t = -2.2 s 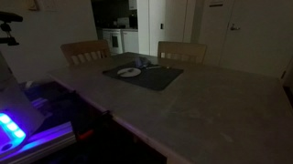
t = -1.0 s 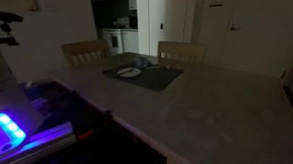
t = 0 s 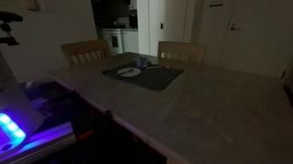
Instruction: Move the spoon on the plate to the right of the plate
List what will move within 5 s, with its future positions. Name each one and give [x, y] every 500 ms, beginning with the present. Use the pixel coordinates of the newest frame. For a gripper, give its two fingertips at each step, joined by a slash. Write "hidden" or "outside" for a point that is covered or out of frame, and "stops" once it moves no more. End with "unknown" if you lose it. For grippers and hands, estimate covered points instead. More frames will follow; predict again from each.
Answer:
gripper: [130, 4]/[107, 9] [129, 19]/[107, 21] [127, 25]/[106, 26] [131, 28]/[112, 30] [139, 34]/[122, 37] [139, 41]/[124, 43] [133, 49]/[118, 48] [129, 52]/[113, 51] [128, 52]/[113, 52] [128, 57]/[113, 57] [129, 64]/[115, 64]

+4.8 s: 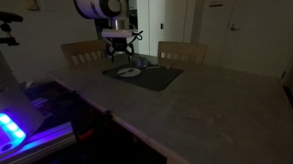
metal spoon: [125, 72] [125, 72] [125, 72] [125, 72] [125, 73] [126, 74] [131, 75] [137, 76] [141, 78] [143, 78] [145, 77]
gripper: [129, 61]/[114, 61] [131, 67]/[116, 67] [135, 71]/[121, 70] [132, 73]/[121, 71] [128, 73]/[124, 73] [126, 73]/[124, 73] [131, 75]/[129, 75] [140, 77]/[138, 77] [143, 78]/[142, 78] [145, 77]/[143, 77] [149, 74]/[147, 74]

